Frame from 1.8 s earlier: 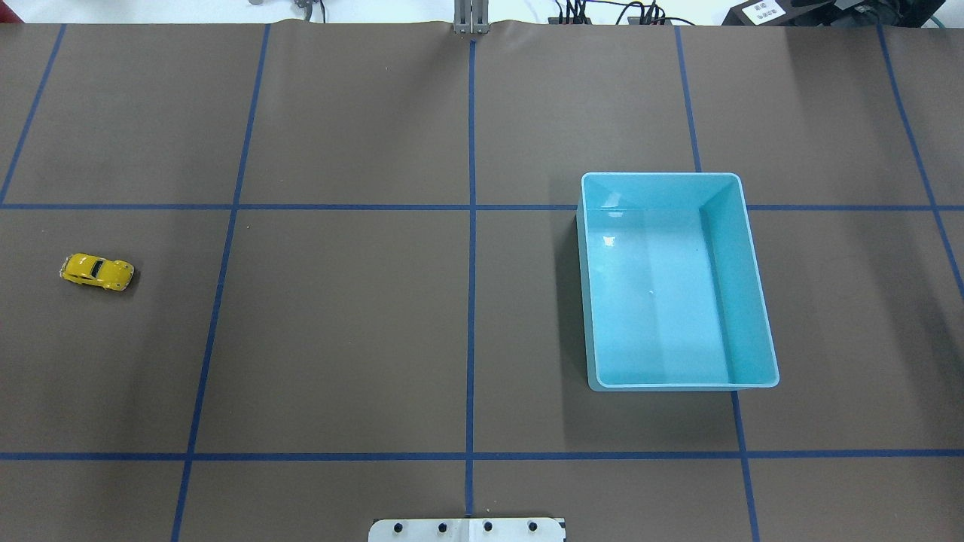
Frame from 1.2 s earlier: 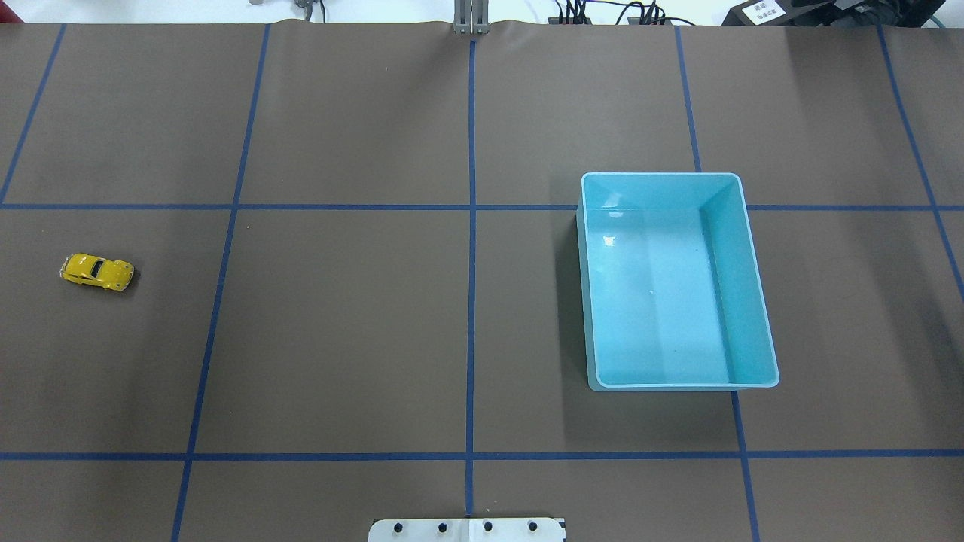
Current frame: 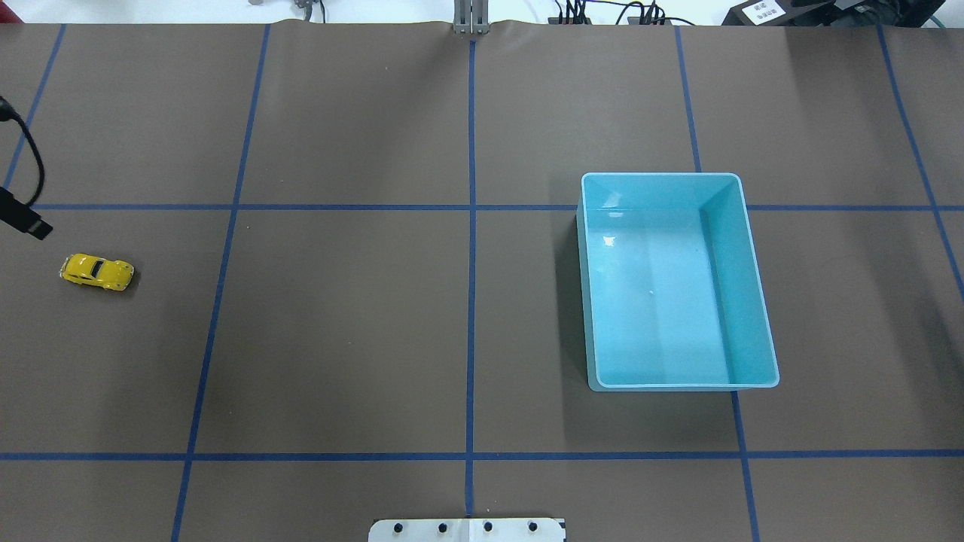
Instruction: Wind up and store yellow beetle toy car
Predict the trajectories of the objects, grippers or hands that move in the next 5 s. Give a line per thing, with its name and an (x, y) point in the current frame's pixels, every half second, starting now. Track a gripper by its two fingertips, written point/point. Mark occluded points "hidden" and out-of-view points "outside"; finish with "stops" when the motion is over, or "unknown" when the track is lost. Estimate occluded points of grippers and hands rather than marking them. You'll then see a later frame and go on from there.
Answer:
yellow beetle toy car: (98, 273) (98, 273) (98, 273) (98, 273) (98, 273) (98, 273) (101, 273) (124, 265) (176, 245) (207, 252) (226, 257)
robot's left gripper: (5, 206)/(47, 235) (80, 219)/(93, 273) (108, 226)/(89, 282) (116, 243)/(93, 295) (117, 247)/(95, 297) (122, 247)/(100, 297) (125, 261)/(110, 293) (147, 253)/(136, 280) (200, 232)/(191, 260) (230, 240)/(224, 268) (244, 250)/(239, 277)

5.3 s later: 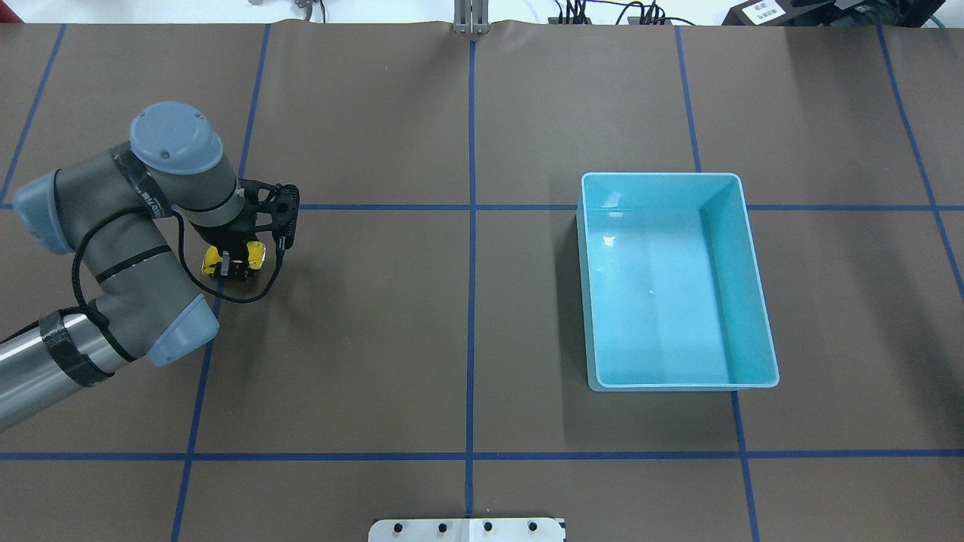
yellow beetle toy car: (235, 259) (246, 264) (245, 267) (241, 269) (230, 274) (217, 277) (191, 284) (171, 289) (164, 292) (159, 294) (150, 294)
robot's left gripper: (255, 248)/(250, 275) (269, 253)/(263, 280) (268, 256)/(262, 283) (264, 257)/(258, 284) (253, 262)/(247, 290) (240, 267)/(233, 294) (217, 272)/(210, 299) (203, 278)/(195, 306) (196, 280)/(186, 308) (190, 282)/(180, 310) (184, 283)/(173, 311)

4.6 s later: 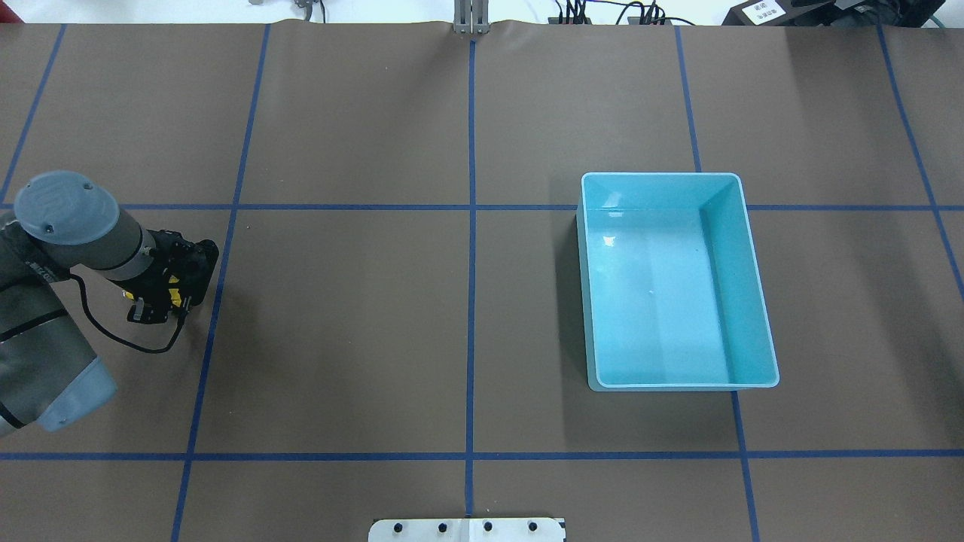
yellow beetle toy car: (158, 294) (149, 294) (142, 295) (137, 294) (149, 280) (185, 267) (232, 260) (240, 259) (241, 257) (241, 257) (232, 261)
robot's left gripper: (189, 283)/(179, 310) (182, 283)/(172, 311) (172, 281)/(161, 309) (167, 281)/(156, 309) (169, 270)/(160, 298) (228, 242)/(224, 271) (261, 248)/(256, 275) (265, 248)/(258, 275) (266, 247)/(259, 274) (266, 247)/(259, 274) (259, 251)/(252, 278)

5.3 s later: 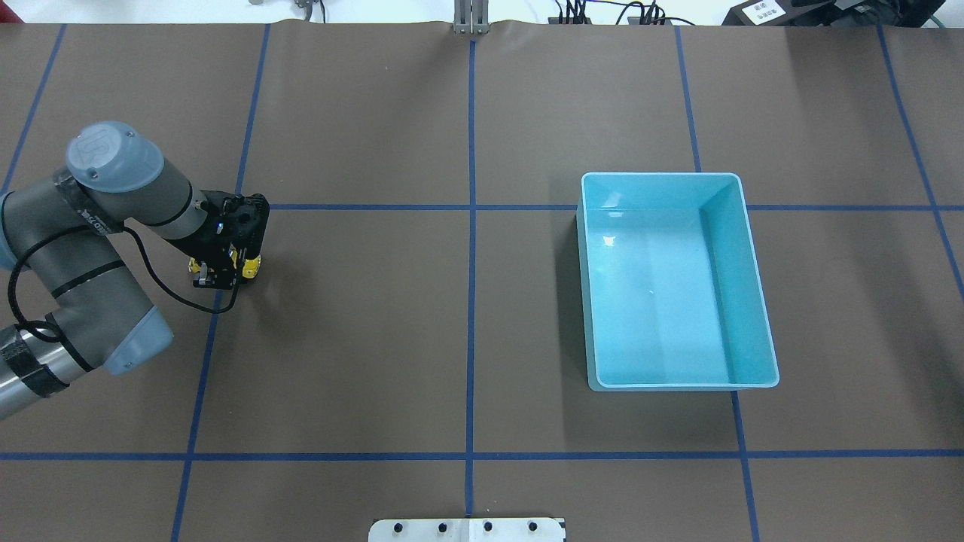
yellow beetle toy car: (224, 265) (215, 268) (208, 269) (199, 270) (189, 271) (180, 272) (174, 274) (206, 279) (305, 295) (463, 321) (530, 333)
robot's left gripper: (252, 254)/(245, 281) (242, 257)/(234, 283) (237, 257)/(229, 284) (227, 258)/(219, 285) (218, 261)/(209, 288) (210, 261)/(200, 288) (202, 264)/(192, 290) (199, 257)/(186, 292) (195, 244)/(177, 293) (184, 236)/(168, 285) (132, 216)/(142, 261)

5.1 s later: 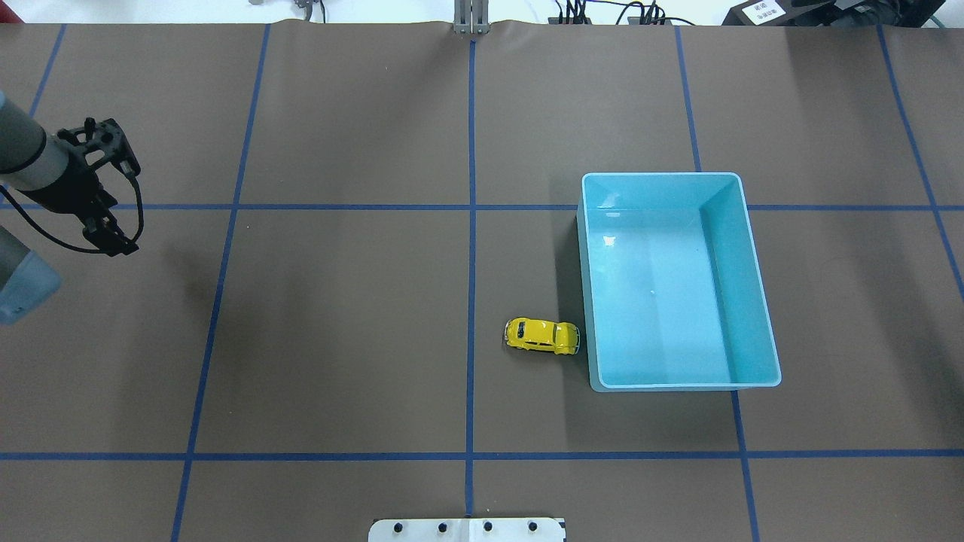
robot's left gripper: (114, 208)/(134, 250) (24, 179)/(69, 200) outside outside outside outside stops
robot's right gripper: outside outside (895, 133)/(962, 129) (667, 186)/(734, 172) (579, 278)/(619, 226) (558, 311)/(570, 249) (542, 335)/(550, 276) (533, 357)/(539, 300) (536, 359)/(542, 304) (525, 357)/(530, 326) (514, 341)/(520, 309)

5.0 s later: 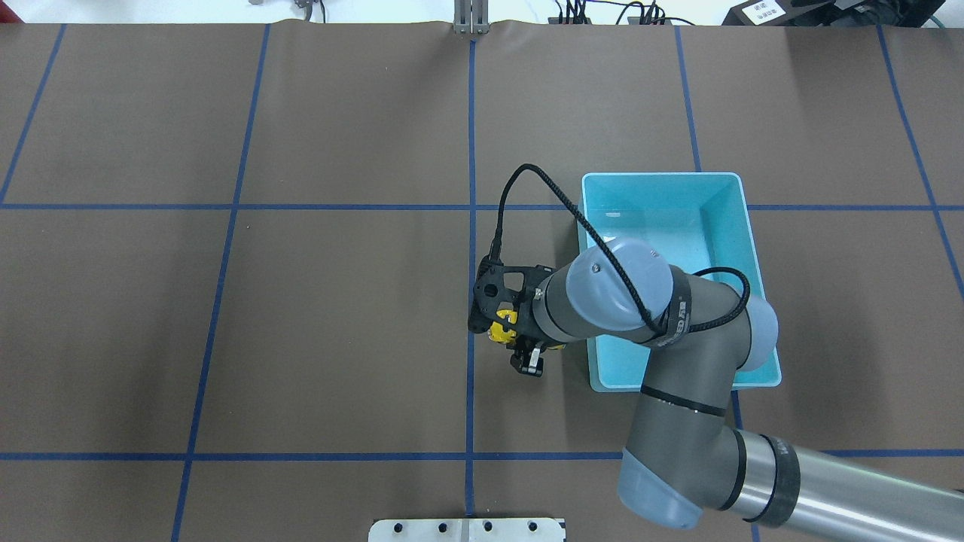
yellow beetle toy car: (527, 331) (586, 282) (660, 250) (663, 283) (652, 298) stops
robot's right gripper: (515, 342)/(520, 311) (569, 249)/(574, 216) (652, 273)/(652, 242) (654, 302)/(652, 274) (649, 315)/(646, 274) (690, 258)/(695, 201) (831, 122)/(868, 83) outside outside outside outside

